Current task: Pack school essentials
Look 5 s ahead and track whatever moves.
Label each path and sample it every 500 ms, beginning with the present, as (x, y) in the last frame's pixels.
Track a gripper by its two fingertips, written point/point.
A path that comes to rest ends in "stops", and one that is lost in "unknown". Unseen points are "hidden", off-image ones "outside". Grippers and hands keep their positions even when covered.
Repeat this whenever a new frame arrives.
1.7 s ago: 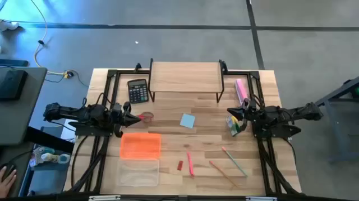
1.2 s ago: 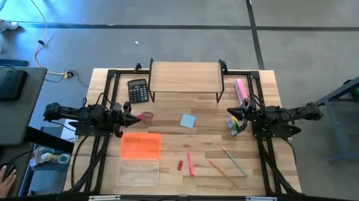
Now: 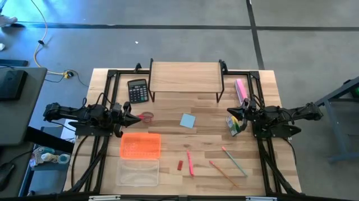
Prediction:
robot's left gripper: (141, 121)/(141, 121) (141, 121)/(141, 121) (141, 121)/(141, 121) (141, 117)/(141, 119) (140, 111)/(139, 114) (135, 101)/(135, 106) (141, 108)/(142, 113) (145, 115)/(146, 120) stops

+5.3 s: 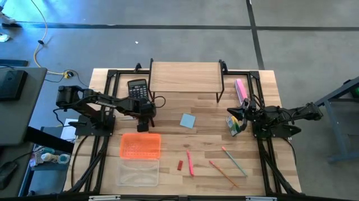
red-handled scissors: (140, 117) (140, 118) (140, 121) (141, 127) (138, 147) hidden hidden hidden hidden hidden (142, 174)
robot's left gripper: (146, 116)/(147, 120) (147, 117)/(147, 118) (146, 118)/(146, 119) (149, 123)/(149, 124) (152, 138)/(152, 139) (146, 155)/(147, 156) (147, 162)/(147, 163) (148, 166)/(148, 168) (148, 165)/(149, 170) (148, 165)/(149, 170) (154, 157)/(156, 162)

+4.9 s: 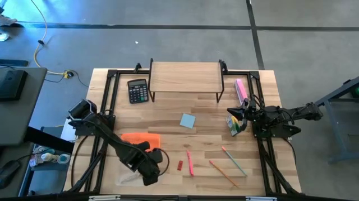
red-handled scissors: (142, 174) (142, 174) (142, 174) (142, 174) (142, 174) (142, 174) (142, 174) (142, 174) (144, 172) (152, 165) (157, 156)
clear pencil box with orange lid: (138, 160) (138, 160) (138, 160) (138, 160) (138, 160) (138, 160) (138, 160) (138, 160) (140, 158) (147, 150) (152, 142)
robot's left gripper: (153, 161)/(155, 166) (158, 147)/(161, 152) (158, 140)/(161, 145) (142, 137)/(146, 141) (139, 152)/(142, 156) (135, 152)/(136, 157) (131, 155)/(131, 161) (130, 156)/(130, 161) (131, 157)/(131, 159) (139, 151)/(139, 152) (145, 140)/(145, 141)
robot's right gripper: (227, 109)/(227, 109) (227, 109)/(227, 109) (227, 109)/(227, 109) (230, 104)/(230, 104) (234, 101)/(234, 101) (233, 99)/(233, 99) (226, 99)/(226, 99) (220, 102)/(220, 102) stops

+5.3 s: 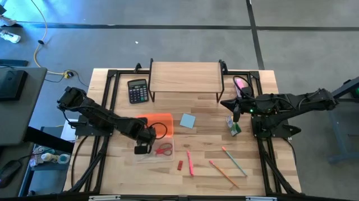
robot's left gripper: (146, 137)/(146, 139) (146, 136)/(146, 140) (146, 135)/(146, 140) (151, 132)/(151, 136) (146, 120)/(147, 124) (149, 120)/(150, 124) (149, 122)/(150, 126) (148, 126)/(149, 130) (148, 126)/(149, 130) (146, 127)/(147, 131) (146, 127)/(147, 131)
robot's right gripper: (220, 102)/(220, 102) (219, 103)/(220, 102) (219, 108)/(219, 105) (216, 112)/(216, 109) (208, 116)/(209, 113) (202, 124)/(203, 121) (199, 138)/(201, 135) (197, 150)/(200, 148) (184, 156)/(186, 153) (187, 160)/(190, 158) (188, 165)/(191, 164)

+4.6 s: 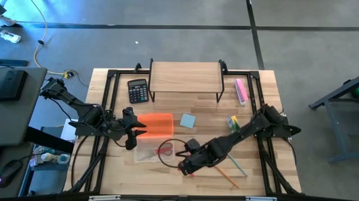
pink pen: (190, 164) (190, 164) (190, 164) (190, 164) hidden hidden hidden hidden (161, 144) (153, 144) (153, 146)
robot's left gripper: (146, 127)/(147, 131) (146, 127)/(147, 131) (146, 127)/(147, 131) (145, 127)/(146, 131) (145, 127)/(146, 131) (143, 129)/(143, 133) (141, 135)/(140, 139) (138, 134)/(137, 139) (138, 133)/(138, 137) (135, 130)/(135, 134) (134, 130)/(135, 134)
robot's right gripper: (188, 162)/(191, 160) (188, 167)/(191, 165) (191, 173)/(194, 171) (189, 172)/(193, 170) (189, 170)/(192, 168) (191, 169)/(192, 169) (188, 169)/(189, 169) (180, 159)/(181, 159) (163, 148)/(164, 147) (163, 146)/(163, 145) (164, 152)/(165, 151)

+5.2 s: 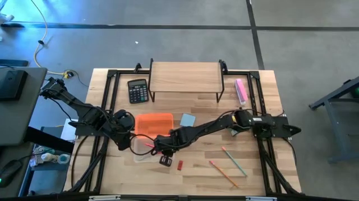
robot's left gripper: (134, 130)/(135, 134) (134, 131)/(135, 135) (134, 131)/(134, 137) (140, 132)/(140, 140) (142, 124)/(143, 136) (149, 118)/(149, 130) (159, 105)/(160, 118) (162, 91)/(164, 103) (169, 85)/(171, 98) (181, 90)/(183, 102) (184, 94)/(185, 105)
robot's right gripper: (164, 152)/(165, 151) (164, 154)/(166, 149) (167, 145)/(171, 139) (180, 136)/(185, 131) (186, 127)/(192, 122) (192, 116)/(198, 111) (209, 93)/(215, 88) (222, 85)/(227, 79) (230, 91)/(235, 86) (229, 103)/(233, 99) (225, 118)/(225, 112)

